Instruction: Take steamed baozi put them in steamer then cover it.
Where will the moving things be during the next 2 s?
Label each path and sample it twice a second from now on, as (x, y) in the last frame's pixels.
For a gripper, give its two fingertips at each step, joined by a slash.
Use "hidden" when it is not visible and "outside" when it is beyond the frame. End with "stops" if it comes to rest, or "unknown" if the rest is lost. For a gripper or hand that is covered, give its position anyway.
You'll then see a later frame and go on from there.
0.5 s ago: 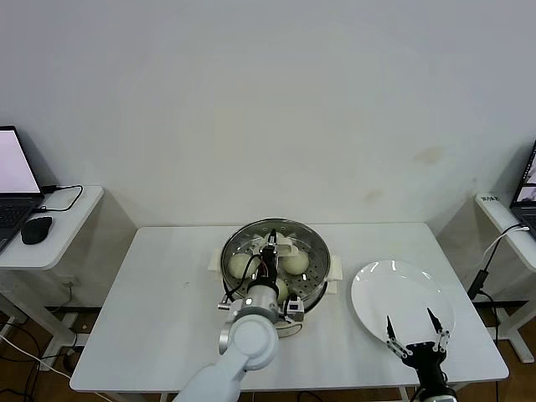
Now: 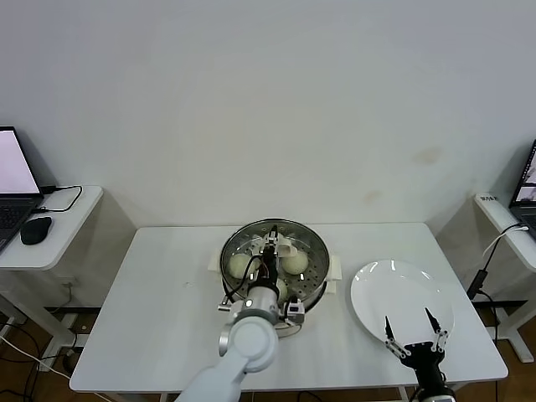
robot's left gripper: (278, 227)/(279, 236) (270, 226)/(272, 249) (225, 237)/(250, 261) (165, 286)/(206, 294) (145, 327)/(185, 326)
robot's right gripper: (431, 311)/(392, 317) (431, 312)/(393, 318) (433, 316)/(394, 321) (426, 320)/(388, 327) (407, 327)/(370, 335)

